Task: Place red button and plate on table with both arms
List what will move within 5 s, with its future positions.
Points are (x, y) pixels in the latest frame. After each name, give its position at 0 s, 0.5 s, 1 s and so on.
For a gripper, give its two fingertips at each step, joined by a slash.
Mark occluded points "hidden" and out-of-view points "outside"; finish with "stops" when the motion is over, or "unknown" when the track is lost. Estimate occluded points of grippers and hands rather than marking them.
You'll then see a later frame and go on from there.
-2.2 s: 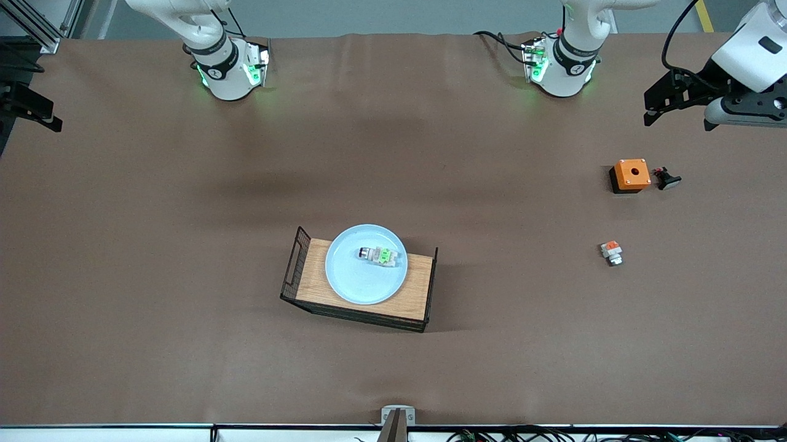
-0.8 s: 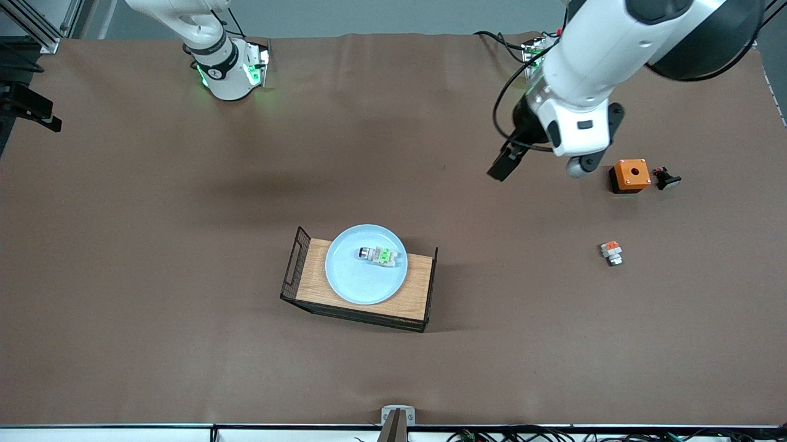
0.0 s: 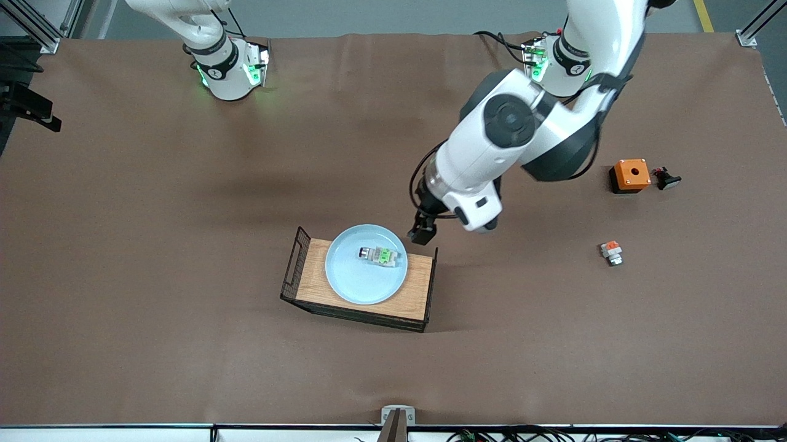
white and green push button: (379, 257) (379, 257) (379, 257) (379, 257) (379, 257) (379, 257) (379, 257) (379, 257) (390, 256) (455, 244) (520, 232)
robot's left gripper: (412, 237)/(418, 197) (387, 249)/(393, 213) (386, 263)/(391, 226) (382, 272)/(387, 236) (378, 276)/(383, 240) (374, 275)/(380, 241) (373, 277)/(380, 244) (372, 271)/(375, 256) (378, 267)/(381, 251) (426, 249)/(432, 232) (520, 236)/(534, 224)
robot's right gripper: (3, 129)/(58, 127) (0, 128)/(55, 127) outside/(51, 127) outside/(51, 127) outside/(52, 127) outside/(52, 127) outside/(52, 127) (2, 127)/(56, 126) (4, 125)/(56, 127) (16, 122)/(63, 131) (45, 116)/(76, 140)

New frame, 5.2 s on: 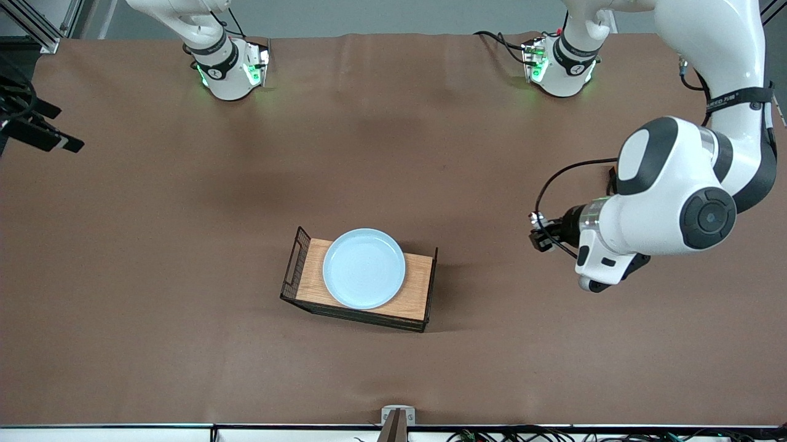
white and green push button: (540, 228) (565, 228) (585, 227) (597, 234) (593, 244) (587, 252) (580, 255) stops
robot's left gripper: (535, 236)/(550, 227) (562, 229)/(577, 226) (575, 227)/(590, 227) (588, 233)/(601, 234) (581, 244)/(594, 246) (582, 250)/(595, 252) (568, 255)/(581, 256) (569, 254)/(595, 258) (600, 251)/(636, 254) (622, 238)/(664, 241) (633, 198)/(680, 201)
robot's right gripper: (60, 116)/(82, 146) (82, 120)/(92, 160) (141, 154)/(145, 199) (176, 170)/(175, 215) (204, 168)/(208, 212) (243, 181)/(252, 222) (289, 198)/(298, 234) (312, 197)/(322, 231) (332, 208)/(343, 239) (337, 223)/(348, 251) (340, 229)/(348, 254)

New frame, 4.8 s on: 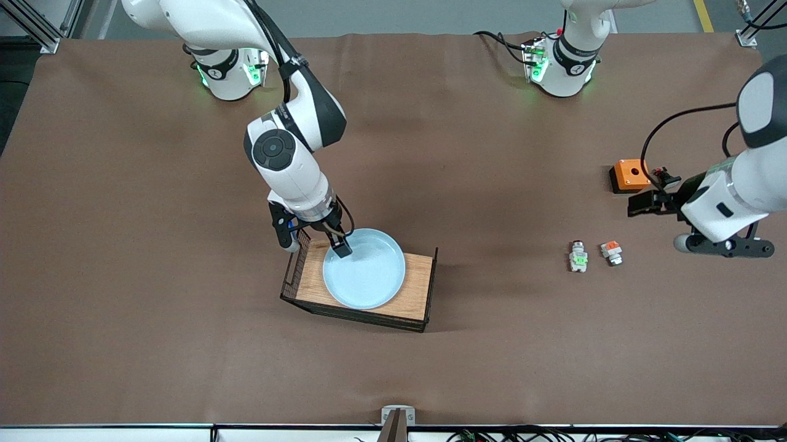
light blue plate: (364, 269) (364, 269) (364, 269) (363, 270) (363, 271) (362, 272) (362, 273) (361, 265) (360, 258) (352, 241) (333, 209)
robot's left gripper: (633, 213)/(678, 217) (632, 173)/(681, 177) (640, 142)/(693, 145) (641, 131)/(694, 134) (640, 131)/(693, 134) (639, 138)/(691, 142) (640, 141)/(691, 142) (639, 140)/(690, 141) (635, 140)/(686, 141) (631, 139)/(682, 141) (628, 137)/(679, 139)
robot's right gripper: (338, 226)/(348, 252) (341, 231)/(348, 254) (342, 234)/(347, 252) (343, 237)/(347, 249) (345, 241)/(346, 246) (348, 242)/(348, 243) (348, 240)/(349, 242) (348, 235)/(348, 236) (349, 222)/(349, 224) (347, 206)/(347, 208) (324, 170)/(325, 172)

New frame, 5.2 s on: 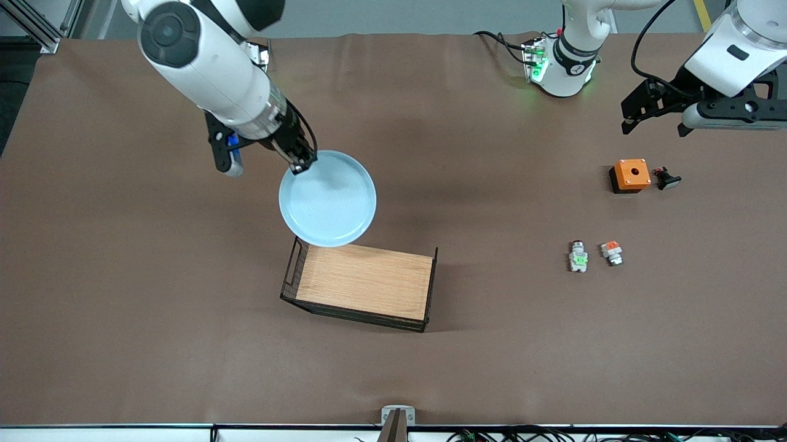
light blue plate: (327, 199) (270, 191) (204, 196) (178, 205) (165, 215) (172, 224) (183, 230) (189, 232) stops
robot's right gripper: (313, 158)/(314, 160) (231, 154)/(232, 155) (168, 176)/(169, 176) (131, 197)/(132, 197) (125, 215)/(126, 215) (140, 229)/(141, 229) (152, 231)/(153, 231) (163, 234)/(164, 234) (161, 238)/(167, 236) (142, 260)/(161, 252) (97, 285)/(130, 266)

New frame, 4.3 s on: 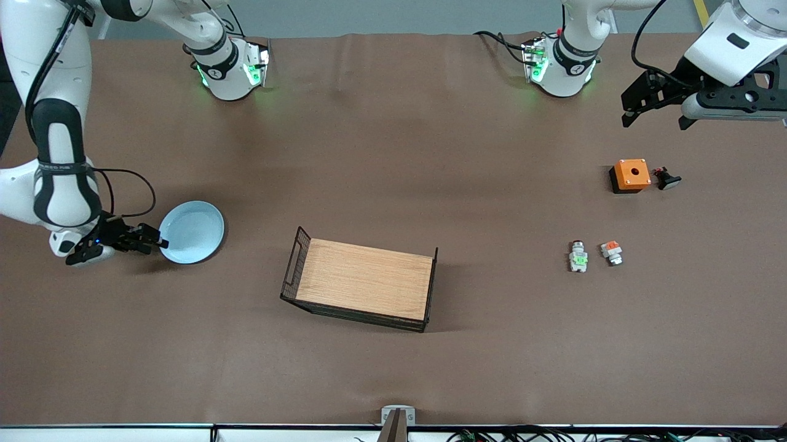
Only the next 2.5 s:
robot's right gripper: (151, 250)/(166, 244) (114, 273)/(140, 260) (88, 292)/(124, 272) (90, 286)/(126, 268) (97, 276)/(133, 259) (87, 234)/(131, 224)

